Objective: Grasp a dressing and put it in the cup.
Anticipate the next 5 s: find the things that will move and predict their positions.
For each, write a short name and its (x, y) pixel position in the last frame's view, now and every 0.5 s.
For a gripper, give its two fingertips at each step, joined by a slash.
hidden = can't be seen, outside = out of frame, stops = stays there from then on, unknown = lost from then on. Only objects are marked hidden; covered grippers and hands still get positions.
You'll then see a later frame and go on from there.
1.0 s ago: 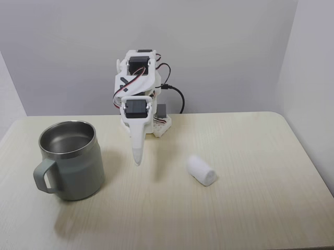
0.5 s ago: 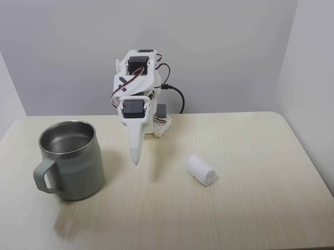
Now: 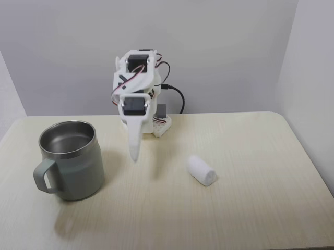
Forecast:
white gauze roll: (201, 170) (201, 170) (201, 170) (201, 171) (201, 171) (201, 172) (205, 169) (216, 144) (171, 120) (80, 106) (57, 110)
white robot gripper: (135, 158)/(135, 161) (140, 120)/(142, 123) (166, 123)/(180, 122) (179, 140)/(201, 137) (186, 160)/(207, 155) (192, 177)/(212, 170) (197, 174)/(214, 169) (208, 149)/(226, 146) (165, 120)/(181, 126) (81, 107)/(78, 115) (59, 112)/(54, 121)

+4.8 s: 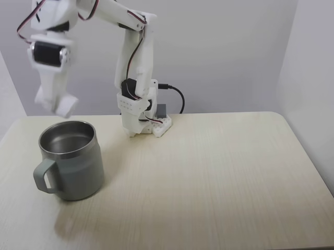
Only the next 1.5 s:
white gauze roll: (56, 102) (58, 121) hidden hidden
white robot gripper: (58, 104)/(53, 113) (60, 123)/(55, 132) (56, 121)/(45, 130) (54, 119)/(39, 130)

